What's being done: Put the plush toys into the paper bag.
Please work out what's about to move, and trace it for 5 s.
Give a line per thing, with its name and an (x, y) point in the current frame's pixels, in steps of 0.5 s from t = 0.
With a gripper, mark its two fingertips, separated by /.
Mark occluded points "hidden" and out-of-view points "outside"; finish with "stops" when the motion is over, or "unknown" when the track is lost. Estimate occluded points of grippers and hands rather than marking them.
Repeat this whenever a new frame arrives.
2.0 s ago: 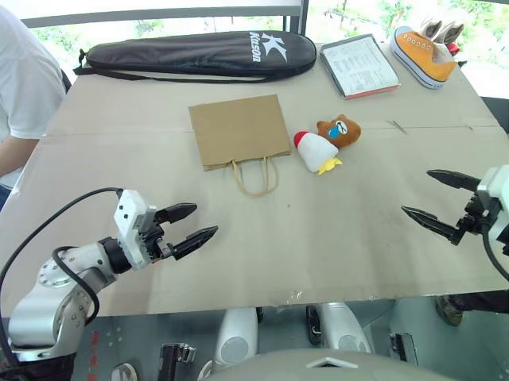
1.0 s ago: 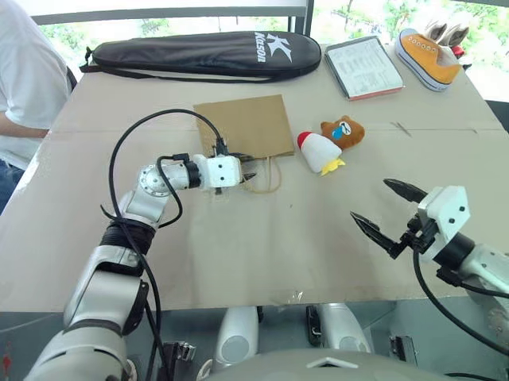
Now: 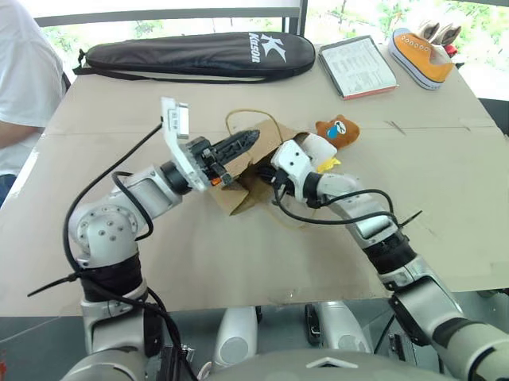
brown paper bag: (253, 164) (241, 165) (228, 153) (218, 145) (216, 144) (218, 145) (225, 148) (235, 157) (235, 165) (226, 162) (224, 161)
white and red plush toy: (317, 151) (312, 151) (315, 151) (315, 151) (313, 150) (321, 133) (280, 152) (250, 163) (247, 171) (239, 166) (236, 165)
left gripper: (258, 130)/(259, 133) (203, 94)/(205, 97) (181, 96)/(184, 100) (178, 103)/(181, 106) (185, 102)/(188, 106) (192, 102)/(193, 105) (223, 92)/(224, 94) (251, 110)/(253, 113) (232, 125)/(234, 127) (225, 117)/(227, 119) (225, 113)/(227, 115)
right gripper: (257, 168)/(255, 172) (251, 186)/(250, 190) (229, 165)/(228, 170) (249, 93)/(230, 137) (312, 133)/(296, 156) (324, 127)/(315, 140) (285, 149)/(283, 160) (241, 160)/(238, 170) (256, 140)/(253, 175) (316, 126)/(309, 150) (328, 121)/(325, 129)

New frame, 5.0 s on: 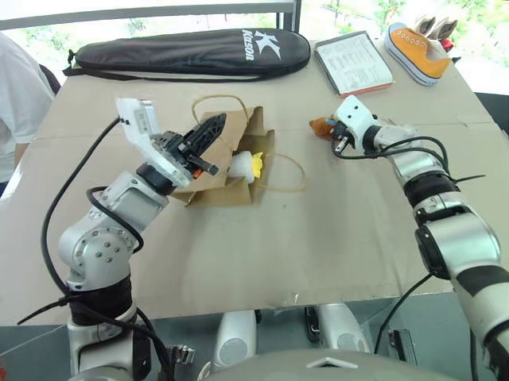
brown paper bag: (224, 161) (231, 169) (223, 183) (210, 183) (208, 178) (211, 177) (223, 190) (230, 198) (240, 178) (247, 161) (250, 153)
brown bear plush toy: (332, 129) (266, 160) (253, 175) (242, 179) (278, 178) (286, 171) (283, 148) (315, 125) (283, 141) (258, 161) (249, 163)
left gripper: (225, 113)/(227, 115) (249, 100)/(251, 103) (260, 131)/(261, 133) (247, 137)/(248, 139) (224, 126)/(225, 129) (227, 117)/(228, 121) (235, 110)/(236, 113) (237, 110)/(238, 113) (250, 105)/(251, 109) (257, 115)/(259, 118) (247, 113)/(248, 116)
right gripper: (328, 121)/(325, 129) (264, 160)/(264, 171) (235, 175)/(236, 185) (224, 178)/(225, 195) (285, 144)/(275, 181) (285, 164)/(274, 188) (281, 145)/(279, 156) (312, 121)/(308, 132) (279, 136)/(275, 147) (249, 157)/(247, 167) (264, 159)/(258, 176)

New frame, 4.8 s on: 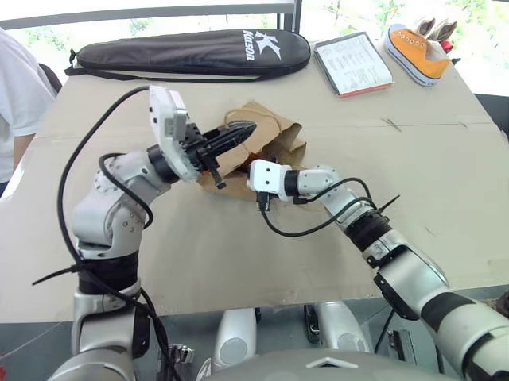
brown paper bag: (251, 153) (248, 151) (246, 151) (255, 139) (272, 134) (290, 142) (296, 142) (293, 135) (291, 129) (297, 130) (289, 157)
brown bear plush toy: (248, 167) (250, 158) (249, 157) (250, 148) (263, 143) (284, 146) (291, 144) (290, 137) (289, 129) hidden hidden
left gripper: (255, 122)/(256, 125) (235, 99)/(236, 102) (223, 83)/(224, 87) (213, 71)/(215, 74) (213, 89)/(217, 96) (220, 127)/(230, 142) (238, 142)/(250, 161) (252, 138)/(268, 155) (266, 133)/(286, 148) (271, 139)/(274, 141) (253, 157)/(255, 159)
right gripper: (240, 161)/(239, 178) (299, 155)/(285, 173) (312, 175)/(303, 184) (304, 134)/(302, 137) (333, 113)/(327, 119) (382, 139)/(371, 151) (368, 168)/(363, 178) (319, 168)/(316, 175) (270, 167)/(269, 171) (289, 178)/(287, 183) (385, 180)/(358, 221)

